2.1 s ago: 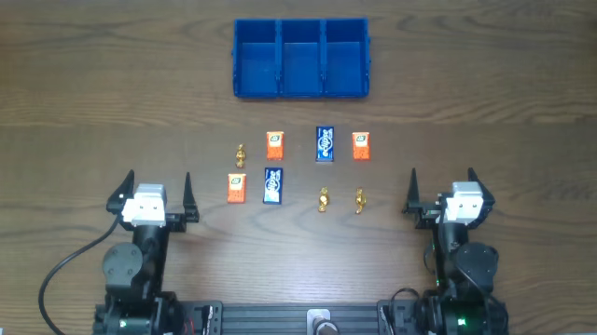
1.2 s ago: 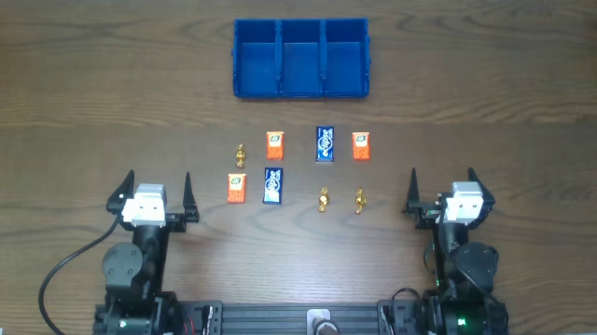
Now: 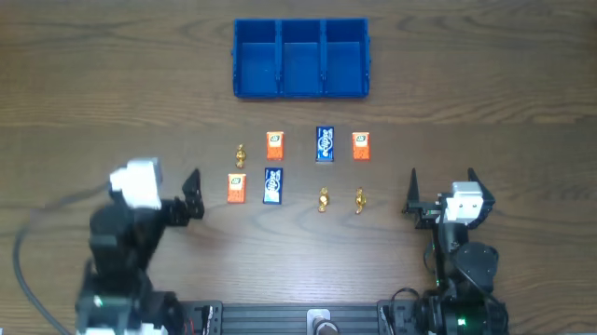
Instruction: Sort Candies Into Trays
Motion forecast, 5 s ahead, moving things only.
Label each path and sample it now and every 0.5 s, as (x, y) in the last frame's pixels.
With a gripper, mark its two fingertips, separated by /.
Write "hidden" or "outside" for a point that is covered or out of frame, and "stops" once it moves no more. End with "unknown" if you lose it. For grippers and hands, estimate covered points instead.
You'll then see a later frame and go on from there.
orange Tic Tac box: (236, 188) (236, 188) (236, 188) (236, 188) (236, 188) (236, 188) hidden hidden hidden (263, 73) hidden
robot's left gripper: (159, 161)/(206, 167) (216, 168)/(257, 172) (218, 183)/(259, 183) (225, 183)/(261, 184) (229, 184)/(256, 185) (237, 181)/(252, 181) (252, 73)/(269, 72) (258, 44)/(274, 43) (254, 39)/(271, 38) (252, 55)/(285, 56) (277, 119)/(310, 121)

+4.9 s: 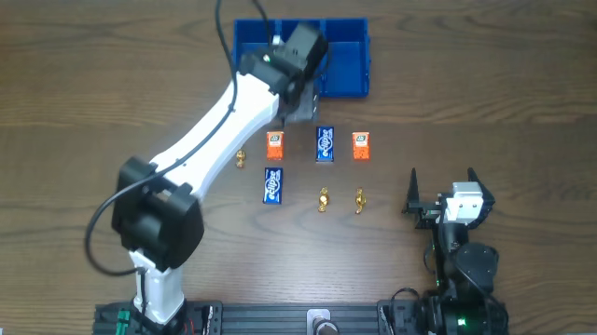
orange Tic Tac box: (274, 145) (274, 145) (274, 145) (275, 145) (277, 146) hidden hidden (247, 76) stops
robot's left gripper: (281, 102)/(317, 104) (272, 142)/(303, 143) (271, 141)/(302, 142) (272, 146)/(297, 146) (278, 143)/(293, 143) (251, 73)/(267, 71) (252, 44)/(268, 44) (255, 47)/(284, 47) (356, 113)/(389, 118) (358, 146)/(388, 148) (359, 146)/(387, 148)

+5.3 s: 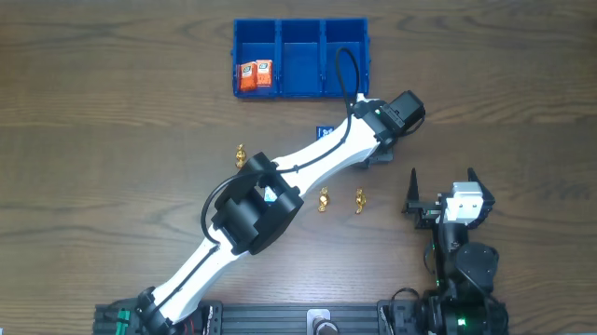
robot's left gripper: (362, 149)/(381, 150) (364, 133)/(379, 134) (290, 35)/(307, 34) (260, 40)/(276, 39) (260, 53)/(284, 51) (240, 26)/(283, 21) (136, 58)/(194, 52) (122, 158)/(173, 156) (147, 169)/(192, 170) (156, 169)/(201, 172) (156, 169)/(201, 172)

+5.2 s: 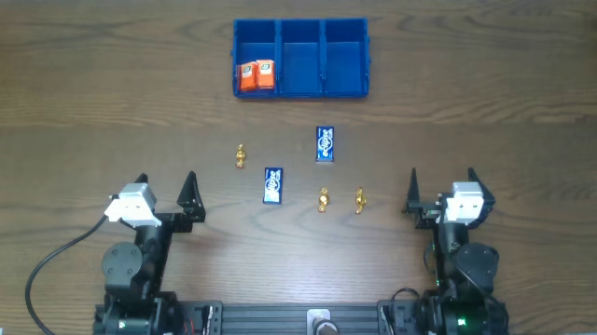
blue Eclipse mint tin: (272, 185) (272, 185) (272, 185) (272, 185) (272, 185) (273, 185) (274, 185) (275, 174) (273, 132) hidden hidden
robot's right gripper: (415, 169)/(468, 168) (411, 167)/(464, 163) (387, 127)/(435, 119) (282, 143)/(324, 130) (253, 185)/(296, 176) (254, 191)/(295, 185) (262, 189)/(293, 186) (271, 185)/(283, 184) (270, 81)/(285, 81) (292, 15)/(307, 16) (295, 38)/(308, 38)

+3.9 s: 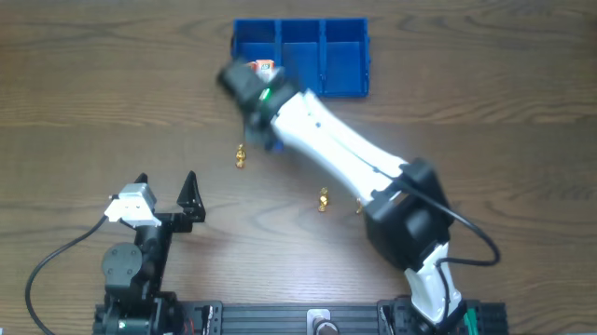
blue Eclipse mint tin: (273, 132) hidden hidden hidden hidden (302, 73) (302, 73) (302, 73) (302, 73) (302, 73) (308, 73)
blue Eclipse mint tin: hidden hidden hidden (325, 144) (325, 144) (325, 144) (325, 144) (325, 144) hidden hidden (297, 73)
robot's right gripper: (267, 121)/(280, 120) (288, 12)/(304, 13) (295, 38)/(308, 38) (286, 45)/(317, 44) (295, 84)/(329, 81) (312, 144)/(343, 144) (319, 145)/(335, 146) (319, 141)/(332, 141) (290, 22)/(305, 23) (295, 41)/(308, 42) (289, 48)/(315, 49)

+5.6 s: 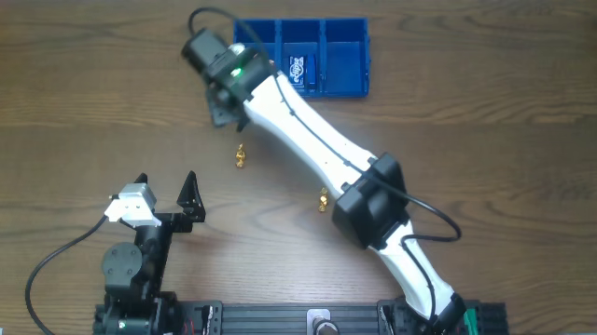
gold wrapped candy: (241, 155) (241, 155) (241, 155) (241, 155) hidden hidden hidden (342, 61) hidden (341, 56) (341, 56)
robot's right gripper: (225, 113)/(254, 107) (231, 156)/(256, 151) (237, 160)/(249, 158) (236, 158)/(245, 157) (244, 148)/(249, 147) (331, 24)/(337, 25) (347, 38)/(353, 38) (335, 43)/(360, 44) (314, 87)/(343, 84) (307, 182)/(337, 177) (313, 203)/(341, 201)

